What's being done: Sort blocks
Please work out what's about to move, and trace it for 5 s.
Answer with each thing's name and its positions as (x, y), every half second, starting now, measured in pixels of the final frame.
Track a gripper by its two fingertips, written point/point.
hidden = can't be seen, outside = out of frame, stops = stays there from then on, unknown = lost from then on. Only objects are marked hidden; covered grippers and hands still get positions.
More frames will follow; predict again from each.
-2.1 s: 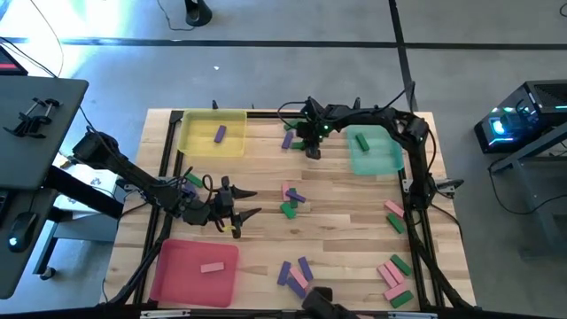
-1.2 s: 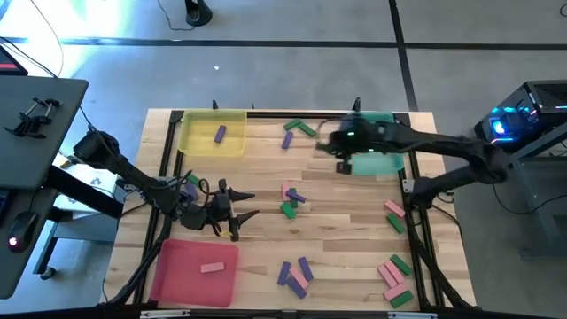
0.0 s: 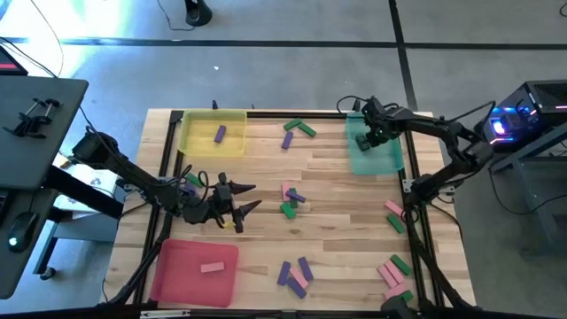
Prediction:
purple block: (296, 196) (296, 196) (296, 196) (296, 196) (296, 196) (296, 196) (296, 196) (296, 196) (293, 196) (288, 205) (286, 212)
robot's left gripper: (257, 187)/(262, 200) (257, 187)/(262, 200) (256, 189)/(261, 202) (256, 189)/(261, 202) (256, 189)/(261, 202) (256, 189)/(261, 202) (256, 189)/(261, 202) (256, 189)/(261, 202) (258, 188)/(263, 201) (271, 197)/(274, 211) (280, 206)/(280, 219)
robot's right gripper: (374, 141)/(378, 139) (374, 141)/(379, 139) (372, 144)/(381, 140) (367, 138)/(375, 134) (325, 154)/(330, 145) (309, 204)/(310, 192) (300, 206)/(302, 196) (300, 205)/(303, 196) (300, 198)/(300, 197) (292, 212)/(292, 210) (289, 215)/(289, 212)

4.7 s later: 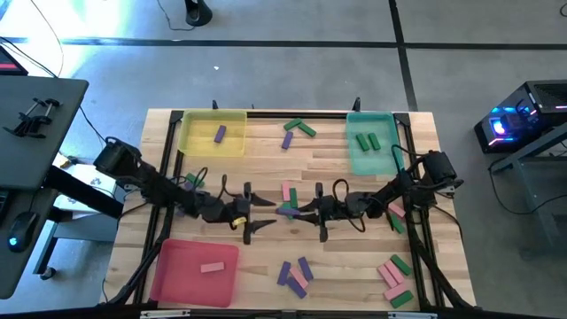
purple block: (288, 211) (283, 212) (283, 213) (279, 206) (259, 175) (225, 139) (214, 134) (210, 134) stops
robot's left gripper: (277, 205)/(277, 220) (281, 208)/(281, 219) (281, 214)/(281, 215) (280, 210)/(280, 212) (259, 171)/(260, 173) (215, 132)/(216, 132) (207, 126)/(209, 127) (205, 126)/(210, 130) (207, 119)/(216, 126) (237, 131)/(245, 140) (268, 210)/(264, 220)
robot's right gripper: (293, 214)/(293, 212) (287, 216)/(287, 214) (287, 216)/(287, 214) (287, 216)/(287, 209) (293, 207)/(296, 196) (294, 212)/(296, 200) (294, 211)/(296, 199) (294, 211)/(297, 200) (294, 211)/(297, 200) (295, 213)/(297, 201) (303, 224)/(303, 211)

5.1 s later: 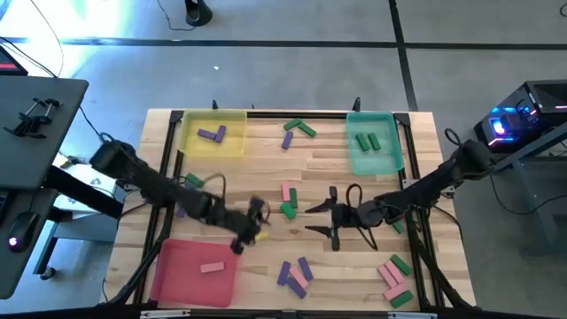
robot's left gripper: (272, 226)/(267, 235) (291, 259)/(288, 270) (298, 264)/(293, 274) (300, 263)/(293, 272) (299, 262)/(292, 272) (299, 259)/(293, 267) (305, 268)/(298, 276) (303, 266)/(298, 274) (298, 260)/(294, 266) (302, 252)/(296, 262) (299, 253)/(297, 257)
robot's right gripper: (305, 227)/(305, 213) (312, 243)/(310, 229) (316, 250)/(314, 236) (321, 258)/(318, 244) stops

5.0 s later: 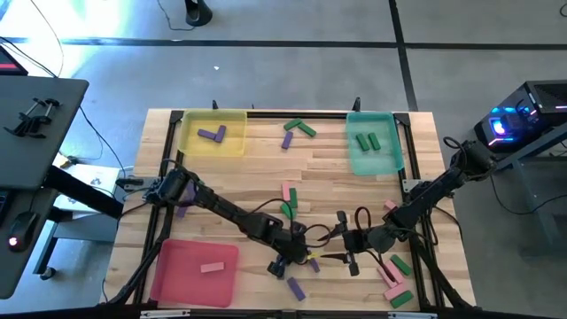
robot's left gripper: (299, 253)/(297, 257) (281, 238)/(280, 240) (223, 267)/(223, 269) (214, 279)/(215, 281) (212, 263)/(217, 272) (222, 208)/(230, 216) (241, 168)/(249, 174) (254, 147)/(260, 153) (259, 140)/(265, 147) (266, 160)/(272, 167) (268, 178)/(274, 187)
robot's right gripper: (320, 256)/(318, 242) (320, 256)/(318, 242) (320, 256)/(318, 242) (320, 256)/(318, 242) (320, 256)/(318, 242) (320, 256)/(318, 242) (317, 240)/(316, 227) (304, 184)/(308, 173) (304, 151)/(311, 141) (330, 210)/(333, 199) (371, 226)/(380, 220)

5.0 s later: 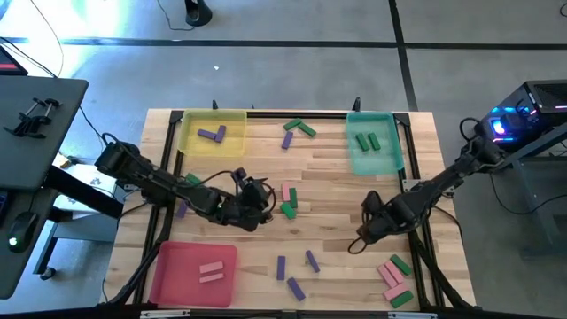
green block: (400, 264) (400, 264) (402, 266) (404, 266) hidden (361, 176) (366, 152) (371, 149) (370, 151) (370, 152) hidden
robot's left gripper: (268, 178)/(274, 187) (268, 177)/(273, 185) (267, 175)/(272, 183) (267, 174)/(272, 183) (271, 183)/(275, 191) (275, 181)/(279, 190) (275, 180)/(280, 189) (277, 185)/(281, 194) (275, 196)/(279, 205) (274, 193)/(279, 202) (264, 193)/(269, 201)
robot's right gripper: (371, 226)/(380, 220) (381, 254)/(390, 248) (399, 263)/(408, 255) (398, 264)/(404, 258) (378, 242)/(381, 240) (355, 178)/(358, 176) (364, 140)/(367, 138) (371, 146)/(376, 143) (367, 133)/(376, 128) (346, 110)/(354, 103) (324, 137)/(330, 128)

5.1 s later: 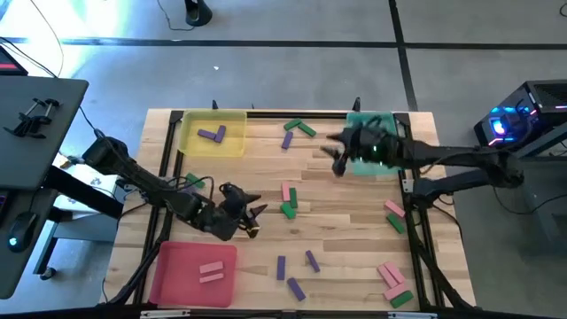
purple block: (191, 191) hidden hidden hidden hidden hidden (191, 198) (191, 197) (205, 196) stops
robot's left gripper: (261, 197)/(266, 205) (219, 201)/(227, 205) (195, 194)/(205, 196) (193, 196)/(200, 197) (195, 193)/(195, 193) (191, 193)/(194, 195) (192, 188)/(201, 194) (194, 191)/(201, 196) (223, 190)/(229, 196) (208, 188)/(216, 195) (206, 197)/(212, 203)
robot's right gripper: (321, 149)/(326, 139) (318, 195)/(323, 184) (311, 226)/(315, 214) stops

